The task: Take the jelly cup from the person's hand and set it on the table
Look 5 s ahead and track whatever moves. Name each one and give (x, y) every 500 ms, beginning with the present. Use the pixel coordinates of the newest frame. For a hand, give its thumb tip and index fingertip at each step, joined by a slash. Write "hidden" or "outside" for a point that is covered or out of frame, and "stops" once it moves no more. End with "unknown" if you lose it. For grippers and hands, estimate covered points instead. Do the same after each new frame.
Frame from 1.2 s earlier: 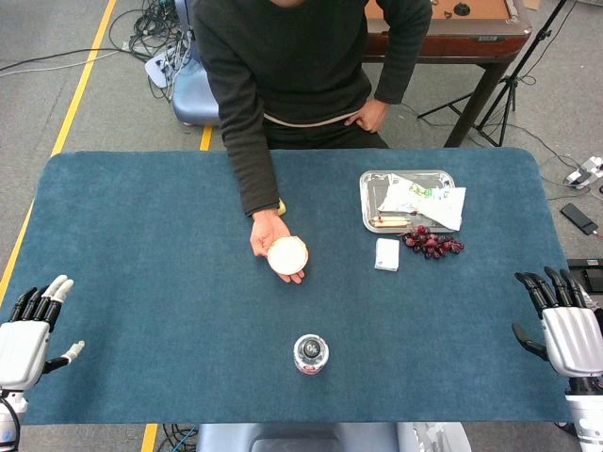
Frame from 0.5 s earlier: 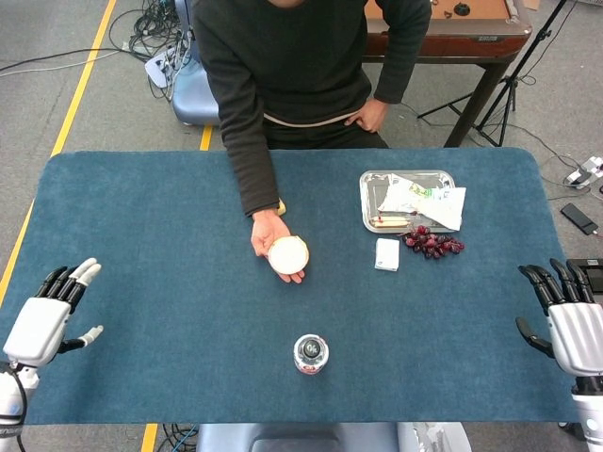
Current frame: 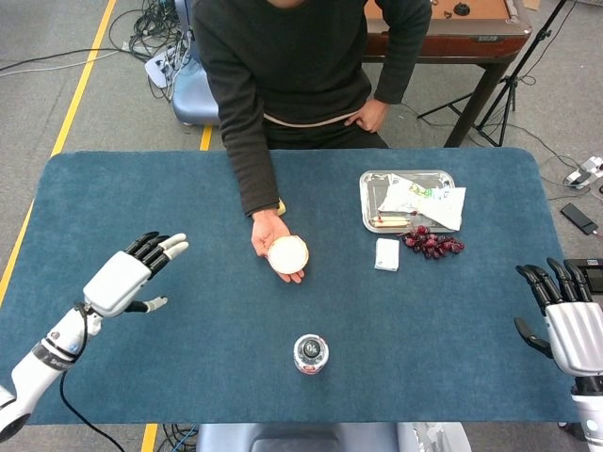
jelly cup: (287, 255) (287, 255) (289, 256) (289, 256) (289, 256) (273, 252) (248, 251) (225, 275) (223, 281) stops
left robot hand: (166, 299)/(187, 244) (217, 288)/(252, 242) (255, 280)/(298, 240) (271, 277)/(317, 241) (276, 277)/(314, 247) (265, 271)/(295, 241) (241, 269)/(267, 234) (218, 295)/(246, 258) (216, 299)/(251, 257) (174, 281)/(186, 227) (119, 300)/(106, 241)
right robot hand: (515, 318)/(517, 266) (513, 318)/(513, 267) (512, 316)/(510, 266) (516, 316)/(515, 266) (520, 319)/(521, 268) (518, 319)/(518, 268) (513, 318)/(511, 267) (509, 318)/(507, 268) (511, 318)/(509, 267) (507, 316)/(503, 270) (506, 320)/(501, 276)

